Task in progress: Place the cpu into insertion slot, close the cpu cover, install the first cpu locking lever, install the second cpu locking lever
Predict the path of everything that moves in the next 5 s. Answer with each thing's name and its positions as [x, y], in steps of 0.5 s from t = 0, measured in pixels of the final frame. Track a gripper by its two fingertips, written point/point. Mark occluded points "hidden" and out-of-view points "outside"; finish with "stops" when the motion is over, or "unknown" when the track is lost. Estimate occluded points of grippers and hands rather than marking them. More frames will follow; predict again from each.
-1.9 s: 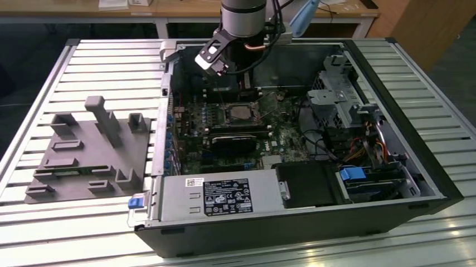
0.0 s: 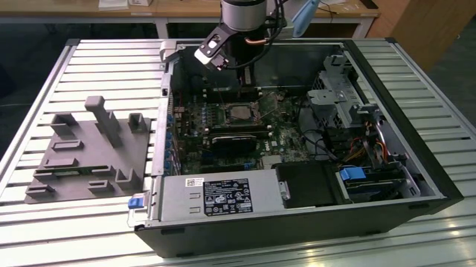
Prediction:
gripper: [244, 101]/[244, 101] [246, 100]/[246, 100] [251, 100]/[251, 100] [257, 100]/[257, 100] [263, 99]/[263, 99] [269, 99]/[269, 99] [275, 99]/[275, 99] [281, 99]/[281, 98] [285, 99]/[285, 99] [285, 100]/[285, 100] [285, 103]/[285, 103]

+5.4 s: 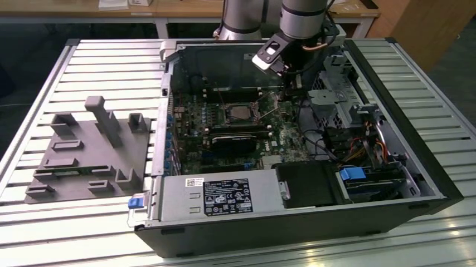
metal cpu socket cover: [266, 105] [266, 105] [265, 105] [265, 105] [264, 105] [263, 104] [262, 104] [261, 104] [260, 104] [257, 103] [255, 103]
gripper: [285, 103]/[285, 103] [284, 103]/[284, 103] [281, 103]/[281, 103] [279, 103]/[279, 103] [279, 103]/[279, 103] [278, 103]/[278, 103] [276, 103]/[276, 103] [274, 103]/[274, 103] [271, 103]/[271, 103] [267, 103]/[267, 102] [262, 102]/[262, 102]

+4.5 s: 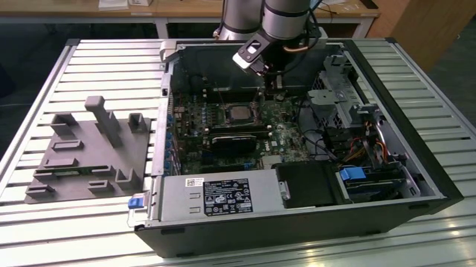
metal cpu socket cover: [257, 103] [255, 103] [253, 103] [251, 104] [249, 105] [247, 105] [243, 109] stops
gripper: [267, 103]/[267, 102] [262, 102]/[262, 102] [260, 102]/[260, 102] [259, 102]/[259, 102] [256, 103]/[256, 103] [250, 105]/[250, 105] [244, 108]/[244, 108] stops

